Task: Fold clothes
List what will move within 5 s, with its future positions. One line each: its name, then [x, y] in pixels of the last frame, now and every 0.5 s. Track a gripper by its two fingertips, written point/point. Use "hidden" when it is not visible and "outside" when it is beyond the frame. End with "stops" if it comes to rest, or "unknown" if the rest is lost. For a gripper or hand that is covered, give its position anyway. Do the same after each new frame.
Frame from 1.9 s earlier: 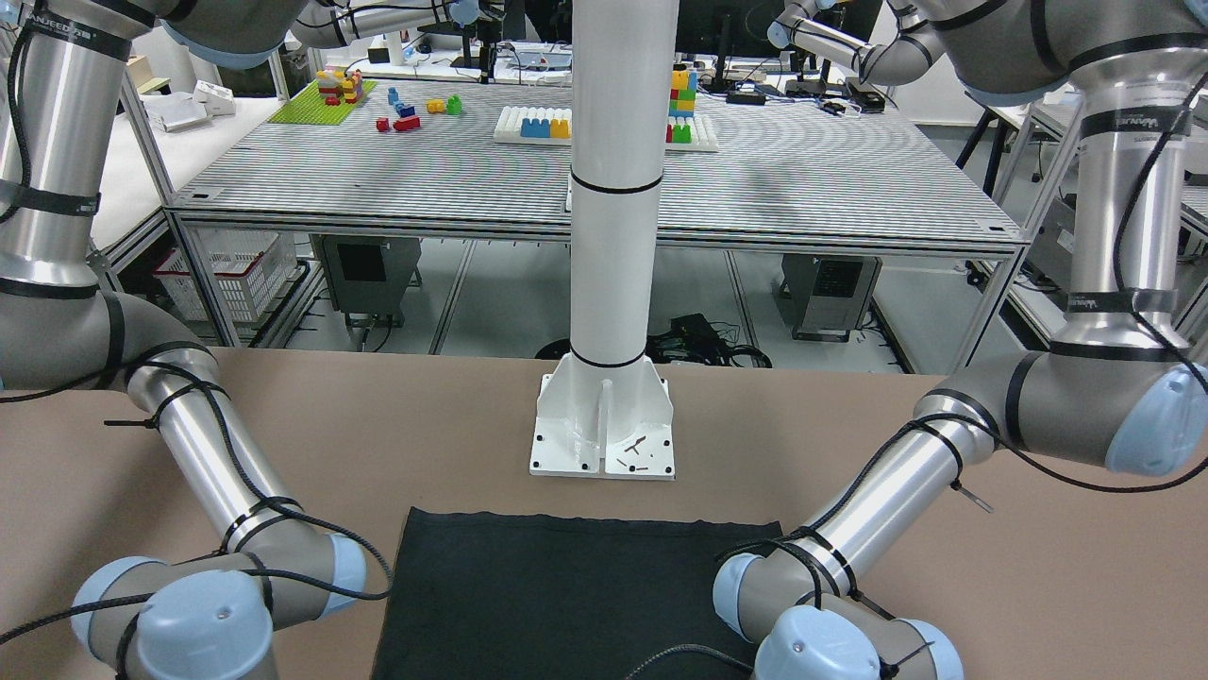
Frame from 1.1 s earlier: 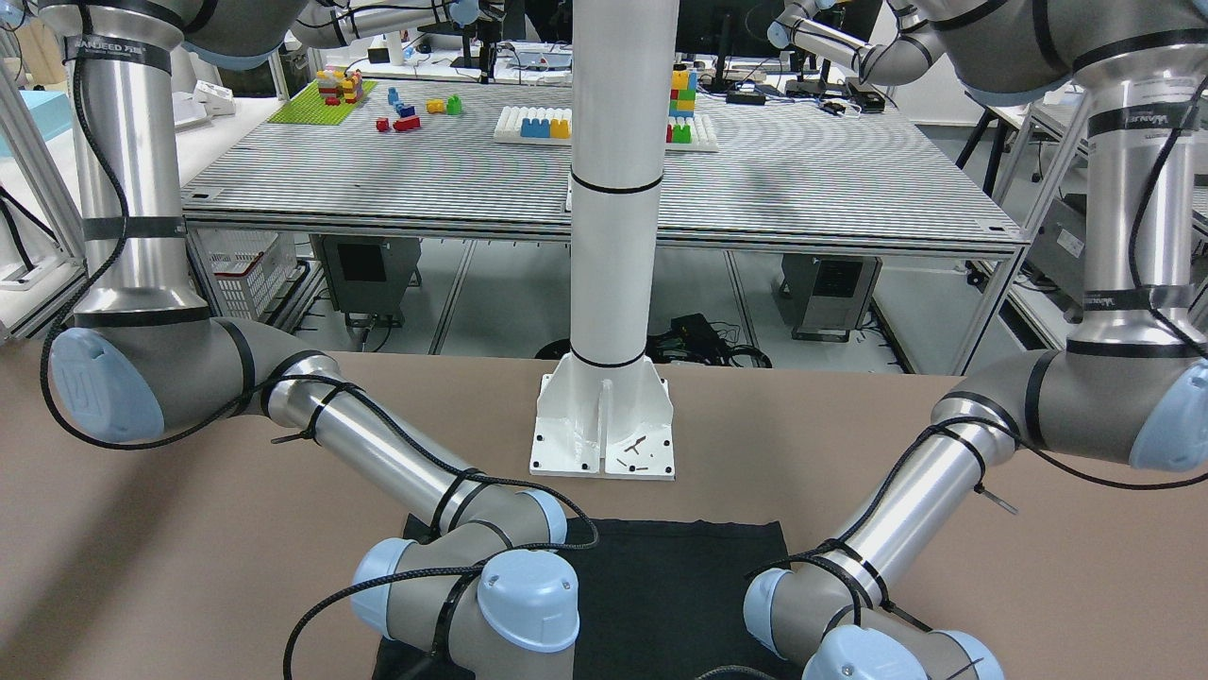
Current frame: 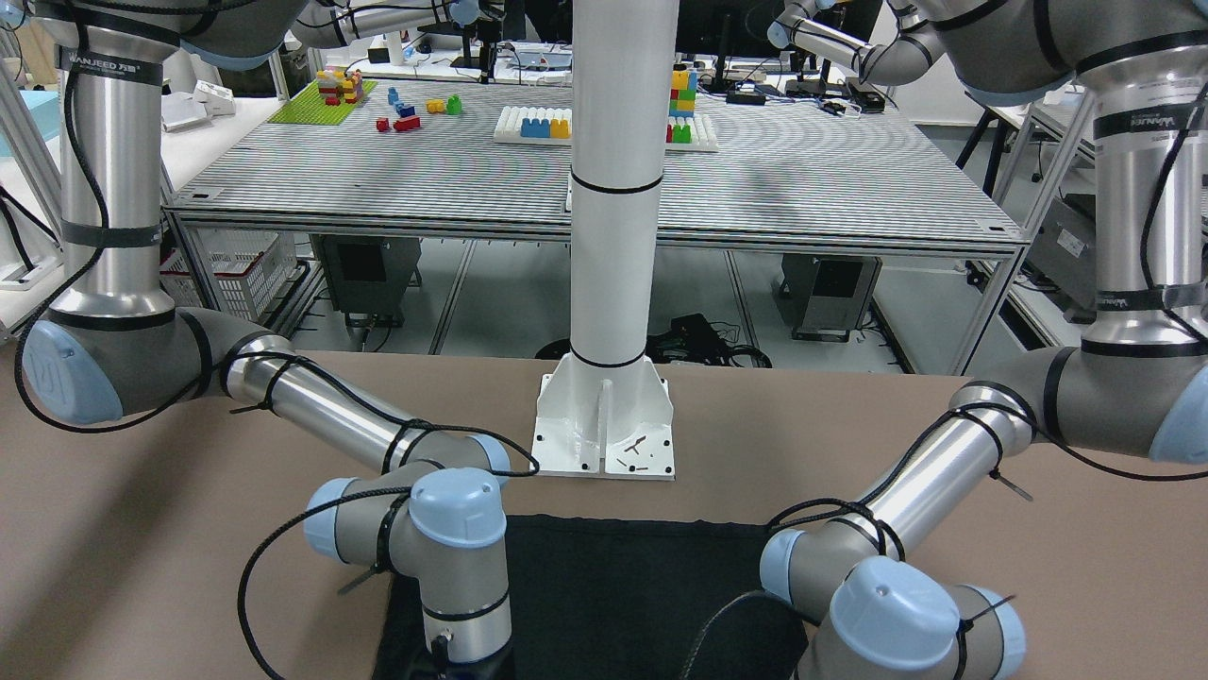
left gripper: outside outside [430, 506]/[478, 514] [422, 502]/[467, 508] [412, 496]/[456, 500] [408, 495]/[451, 499] [405, 504]/[441, 505] [401, 515]/[427, 512] [402, 520]/[419, 515] [417, 506]/[425, 504] [418, 490]/[426, 488]
right gripper: outside outside [725, 527]/[776, 538] [737, 525]/[786, 538] [751, 522]/[797, 537] [767, 526]/[785, 532] [769, 526]/[779, 530] [767, 526]/[776, 529] [765, 523]/[773, 527] [764, 513]/[772, 516] [770, 494]/[777, 498]

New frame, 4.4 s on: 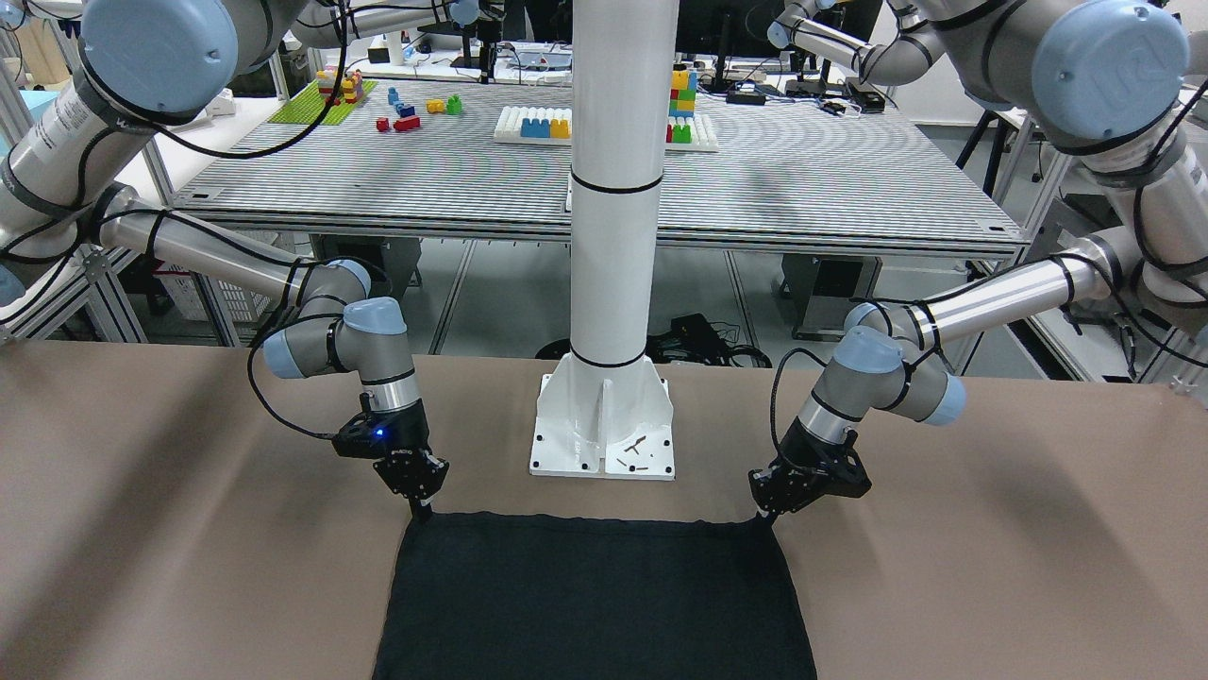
black T-shirt: [595, 601] [597, 593] [599, 586] [609, 551] [619, 535] [622, 560] [622, 583] [621, 596] [621, 604] stops
left gripper: [417, 510]/[425, 508] [418, 494]/[426, 492] [419, 478]/[426, 476] [439, 404]/[445, 401] [443, 370]/[449, 367] [418, 425]/[426, 422] [392, 489]/[399, 487] [377, 550]/[394, 551] [370, 604]/[402, 609] [363, 626]/[412, 634] [356, 617]/[425, 625]
right gripper: [762, 518]/[770, 521] [768, 499]/[776, 503] [774, 481]/[781, 485] [776, 398]/[782, 403] [785, 375]/[791, 380] [804, 463]/[811, 467] [833, 554]/[841, 559] outside outside outside [827, 597]/[891, 616]

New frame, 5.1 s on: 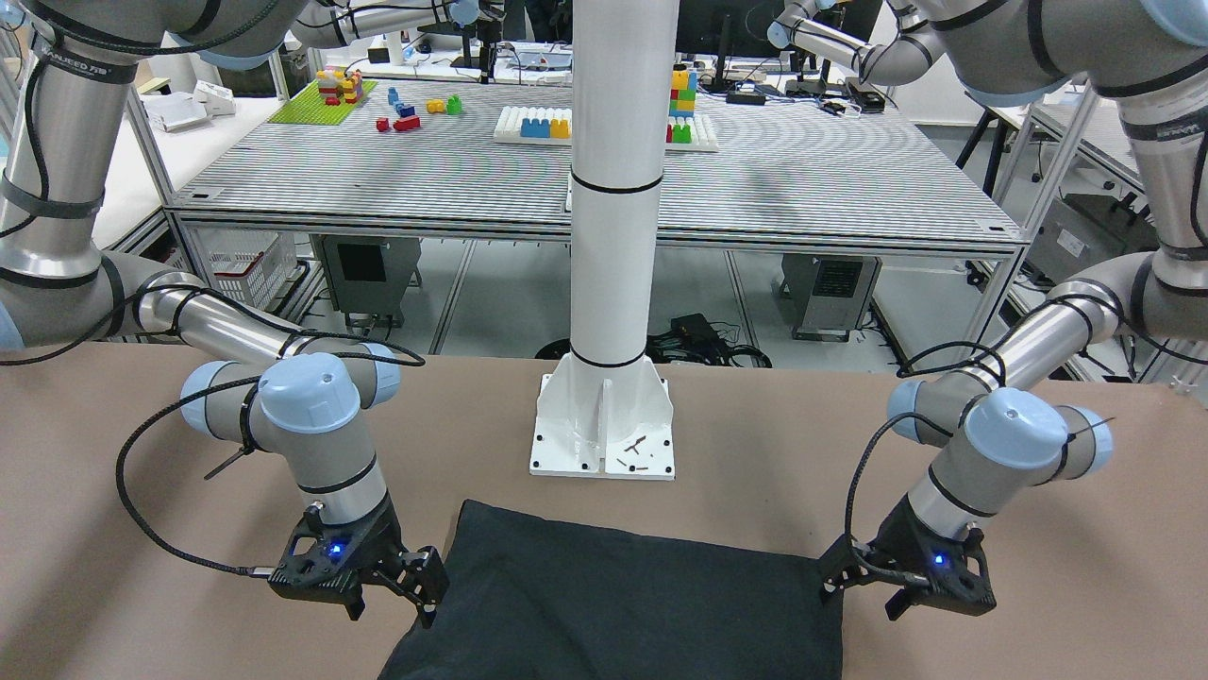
right gripper: [827, 597]/[891, 616] [819, 596]/[880, 616] [811, 596]/[868, 616] [805, 592]/[859, 613] [808, 575]/[859, 596] [810, 562]/[854, 581] [812, 561]/[842, 574] [818, 558]/[828, 564] outside outside outside

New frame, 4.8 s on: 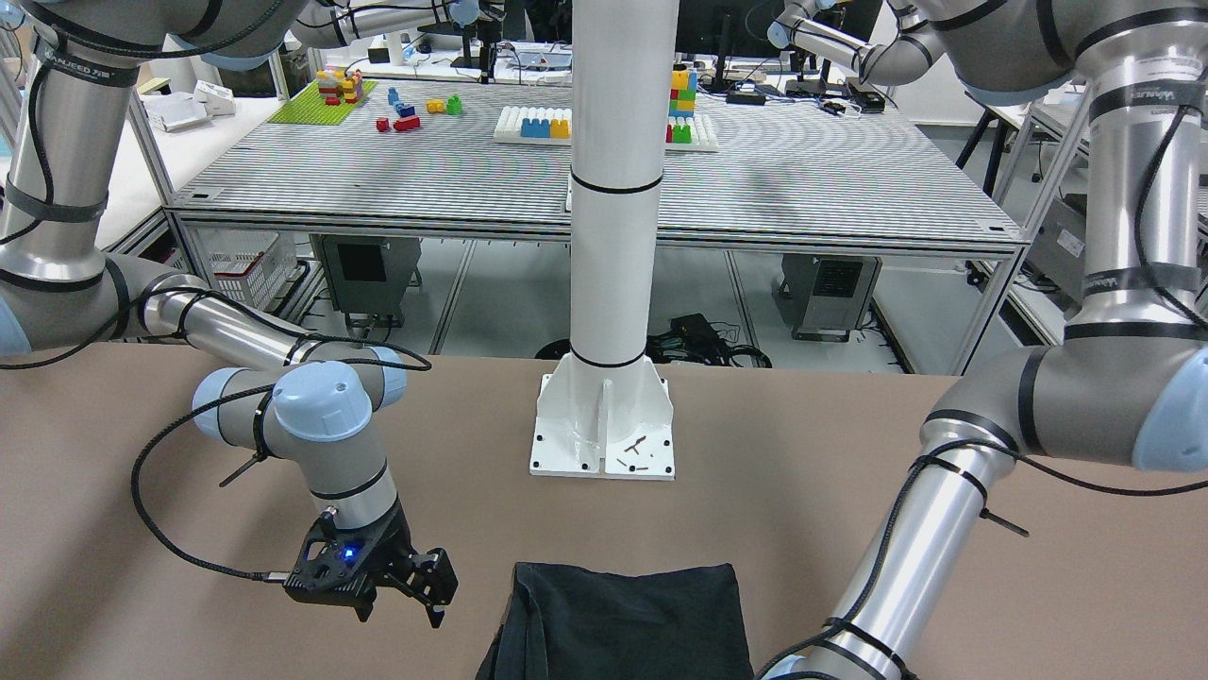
left gripper: [362, 618]/[436, 625] [379, 628]/[453, 635] [395, 637]/[468, 644] outside outside outside outside outside outside outside [536, 652]/[585, 655]

